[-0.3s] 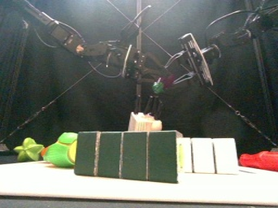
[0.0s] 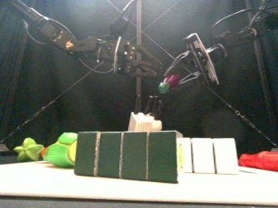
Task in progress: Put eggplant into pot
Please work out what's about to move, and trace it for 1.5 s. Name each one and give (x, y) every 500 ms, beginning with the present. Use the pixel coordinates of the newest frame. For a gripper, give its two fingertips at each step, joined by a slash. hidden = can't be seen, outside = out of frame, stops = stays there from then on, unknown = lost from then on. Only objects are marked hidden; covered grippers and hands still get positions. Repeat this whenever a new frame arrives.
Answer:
purple toy eggplant: (169, 83) (190, 97) (205, 117) (206, 131)
left gripper: (162, 66)/(156, 75) (134, 65)/(131, 75) (111, 69)/(110, 78) (102, 74)/(102, 83)
right gripper: (165, 76)/(175, 85) (184, 90)/(196, 98) (198, 110)/(211, 115) (199, 126)/(212, 129)

